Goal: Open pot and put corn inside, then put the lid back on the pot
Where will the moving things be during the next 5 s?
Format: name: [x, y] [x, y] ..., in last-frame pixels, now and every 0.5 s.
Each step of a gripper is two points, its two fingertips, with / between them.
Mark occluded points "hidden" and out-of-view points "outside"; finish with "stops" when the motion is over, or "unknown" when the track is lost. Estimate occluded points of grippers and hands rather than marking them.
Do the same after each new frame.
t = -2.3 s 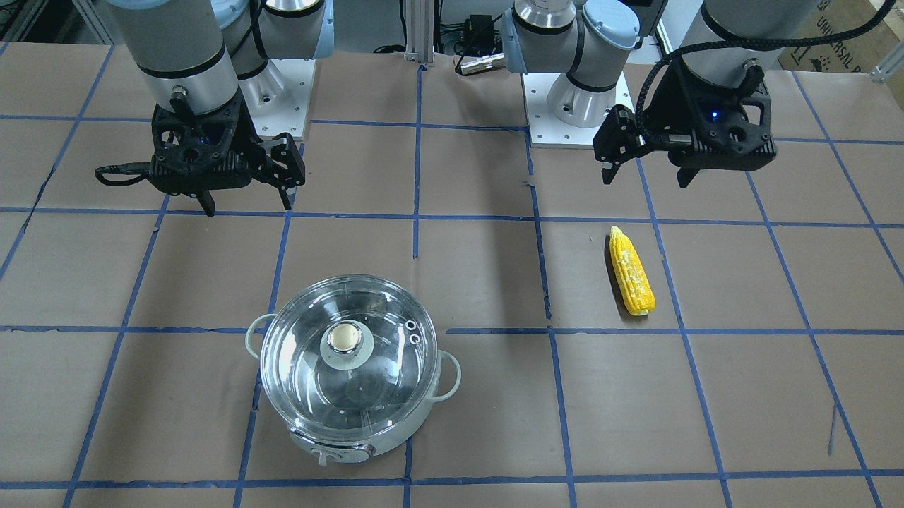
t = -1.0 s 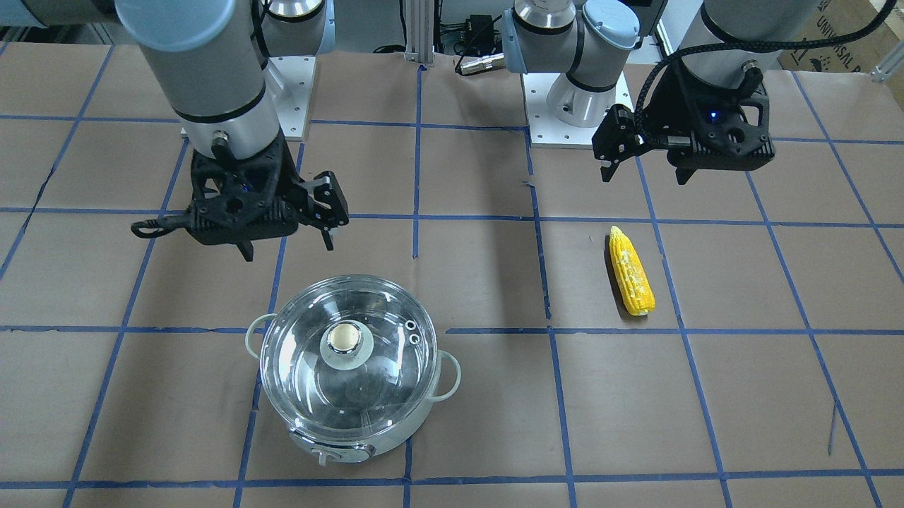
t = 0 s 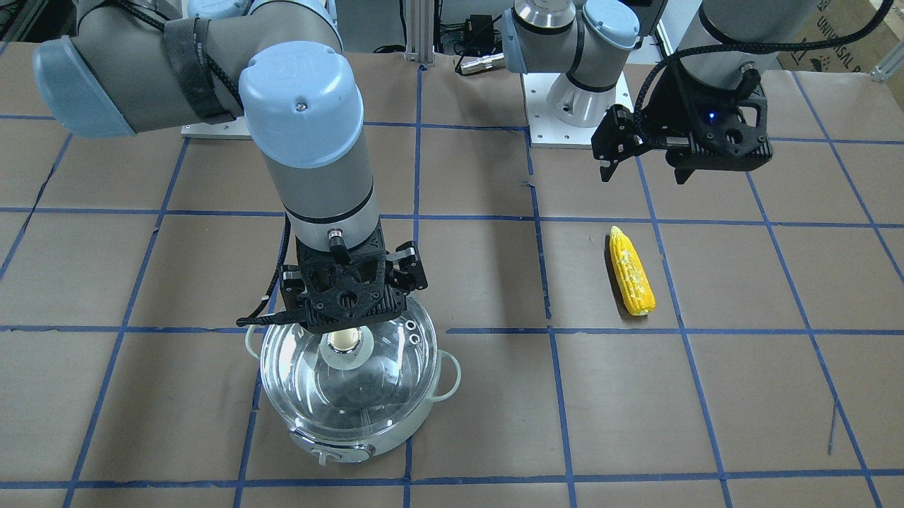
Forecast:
glass pot lid: [349, 354] [349, 354] [349, 354] [349, 354] [349, 354] [349, 354] [349, 354] [349, 354] [349, 354] [342, 340] [326, 310]
robot's right gripper: [397, 305]/[327, 318] [393, 305]/[323, 318] [391, 306]/[321, 319] [396, 306]/[325, 319] [396, 306]/[325, 319] [394, 308]/[324, 321] [381, 323]/[313, 335] [375, 330]/[310, 342] [371, 338]/[315, 349] [358, 343]/[324, 349] [351, 318]/[314, 325]

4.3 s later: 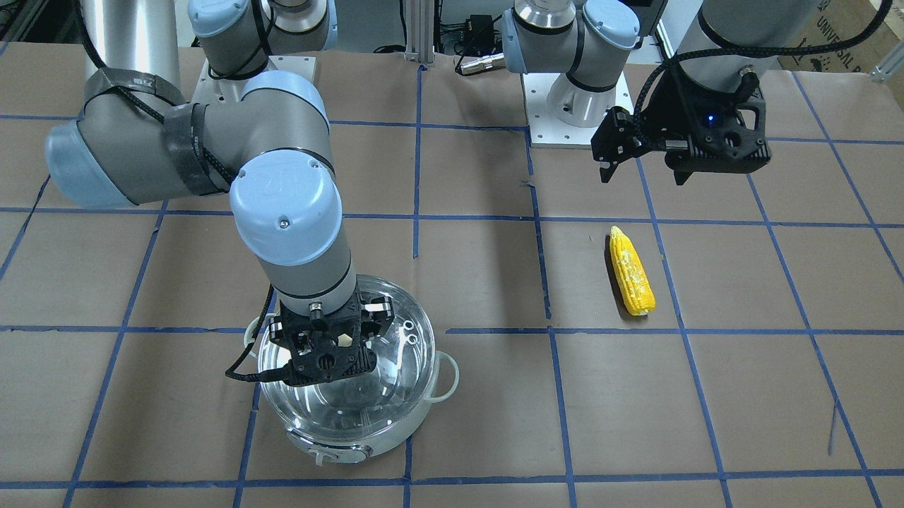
glass pot lid: [349, 354] [333, 323] [317, 293] [301, 250] [284, 230] [267, 210] [268, 210] [267, 211] [251, 215] [242, 217] [240, 217]
yellow corn cob: [631, 271] [631, 271] [631, 271] [631, 271] [631, 271] [631, 271] [622, 269] [604, 270] [523, 284] [435, 313] [370, 348]
robot's left gripper: [674, 180]/[606, 178] [674, 181]/[606, 179] [675, 184]/[607, 181] [663, 236]/[604, 233] [667, 277]/[618, 276] [654, 285]/[611, 285] [637, 284]/[618, 284] [616, 283]/[603, 283] [539, 295]/[523, 295] [450, 324]/[434, 323] [377, 362]/[362, 362]
robot's right gripper: [361, 343]/[322, 350] [357, 336]/[322, 342] [335, 281]/[295, 287] [313, 221]/[272, 227] [282, 197]/[242, 201] [279, 188]/[240, 192] [281, 187]/[241, 192] [280, 188]/[241, 193] [267, 191]/[228, 196] [250, 195]/[211, 200] [249, 195]/[210, 199]

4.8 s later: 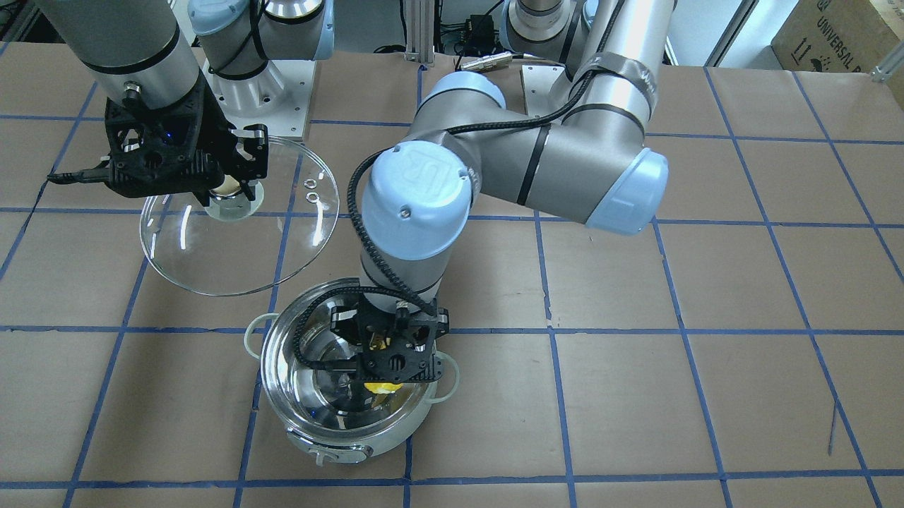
glass pot lid: [240, 217] [239, 217] [238, 217] [239, 217] [251, 225] [302, 277] [343, 321] [346, 331] [349, 340] stops
yellow corn cob: [373, 344] [364, 355] [355, 366] [349, 374] stops
robot's left gripper: [394, 350]/[379, 350] [380, 371]/[349, 370] [415, 369]/[347, 367] [508, 338]/[439, 329] [621, 254]/[553, 245] [671, 191]/[599, 187] [657, 187]/[588, 182] [659, 192]/[590, 189] stops
robot's right gripper: [250, 195]/[210, 199] [247, 194]/[208, 199] [247, 195]/[207, 199] [247, 196]/[208, 200] [256, 201]/[218, 206] [316, 261]/[279, 267] [357, 306]/[322, 313] [362, 324]/[327, 330] [363, 330]/[329, 337] [364, 336]/[330, 343] [362, 338]/[328, 345]

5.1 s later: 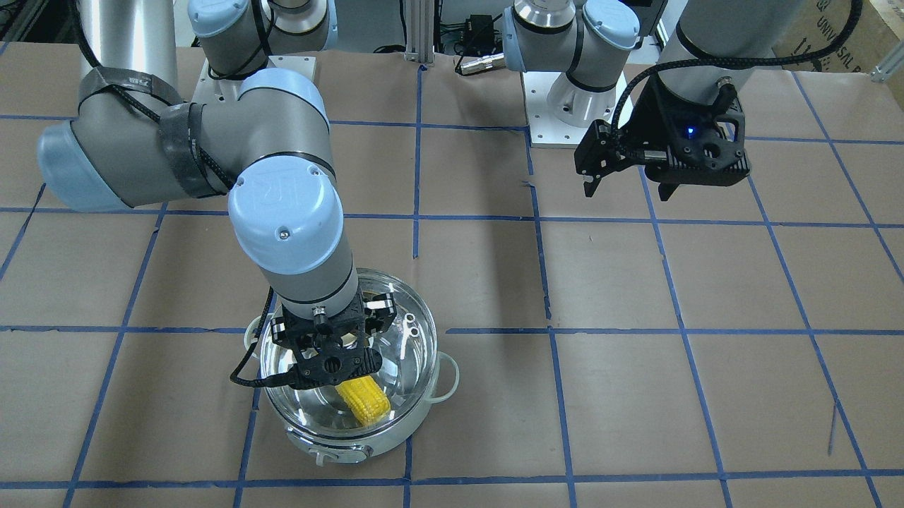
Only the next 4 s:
robot's right gripper: [361, 338]/[327, 346] [360, 339]/[325, 347] [363, 342]/[319, 351] [374, 339]/[307, 353] [373, 331]/[303, 345] [355, 278]/[281, 291] [304, 137]/[229, 142] [289, 118]/[218, 119] [294, 133]/[227, 134]

